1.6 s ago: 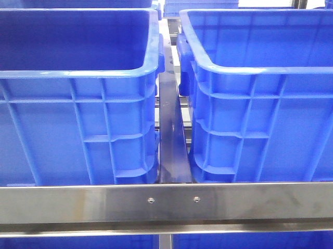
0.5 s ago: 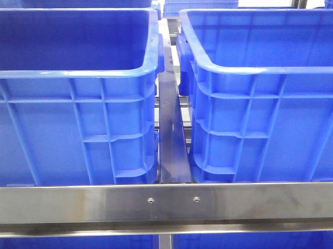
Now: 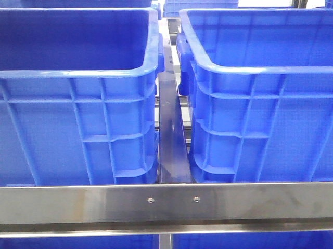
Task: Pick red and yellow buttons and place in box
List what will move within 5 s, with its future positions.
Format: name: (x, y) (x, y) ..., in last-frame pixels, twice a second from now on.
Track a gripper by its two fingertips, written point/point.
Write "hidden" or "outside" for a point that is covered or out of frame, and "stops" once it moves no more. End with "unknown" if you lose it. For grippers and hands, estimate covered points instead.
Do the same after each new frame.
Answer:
red push button: hidden hidden hidden hidden hidden (44, 42) (95, 23) (131, 11) (156, 2) stops
left gripper: outside outside outside outside outside (34, 56)/(37, 45) (81, 36)/(86, 26) (119, 25)/(124, 16) (146, 17)/(151, 9) (143, 20)/(148, 11) (143, 20)/(148, 11)

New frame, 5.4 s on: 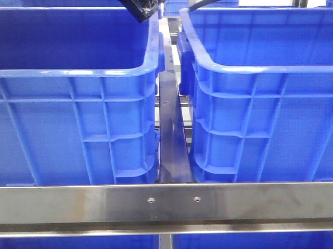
red push button: (154, 3) (154, 3) (172, 2) (210, 8) (235, 27) (260, 46) (267, 68) stops
left gripper: (143, 20)/(148, 11) (143, 20)/(148, 11) (128, 15)/(148, 4) (124, 9)/(148, 0) (124, 9)/(148, 0) (124, 9)/(148, 0) (124, 9)/(148, 0) (124, 9)/(148, 0) (124, 9)/(148, 0) (125, 8)/(149, 0) (122, 7)/(146, 0)
right gripper: (180, 0)/(190, 8) outside outside outside outside (256, 51)/(272, 53) (257, 67)/(273, 71) (254, 70)/(277, 73) (250, 61)/(287, 58) (277, 37)/(305, 31) outside

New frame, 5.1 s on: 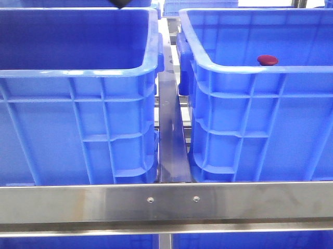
yellow push button: hidden hidden hidden hidden hidden (57, 74) (79, 50) (116, 9) (155, 12) (163, 12) (163, 12)
left gripper: (121, 7)/(145, 0) (78, 36)/(109, 28) (35, 64)/(74, 57) (17, 85)/(59, 76) (36, 93)/(62, 86) (44, 87)/(58, 82) (68, 55)/(80, 49) (106, 9)/(117, 5) (143, 11)/(154, 6) (148, 12)/(161, 6) (144, 13)/(161, 6)

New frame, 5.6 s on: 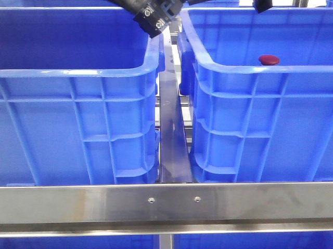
yellow push button: (163, 12) (200, 7) (236, 1) (263, 19) (288, 42) (297, 59) hidden (296, 73) stops
right gripper: (173, 0)/(183, 4) outside outside outside (291, 37)/(304, 41) (287, 53)/(301, 57) (284, 63)/(301, 68) (281, 62)/(307, 65) (286, 50)/(315, 49) (305, 23)/(325, 21) (319, 6)/(332, 4)

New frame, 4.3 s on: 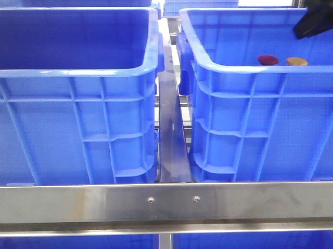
right gripper: (296, 35)/(320, 32) (319, 6)/(332, 4) outside outside outside outside outside outside outside outside outside

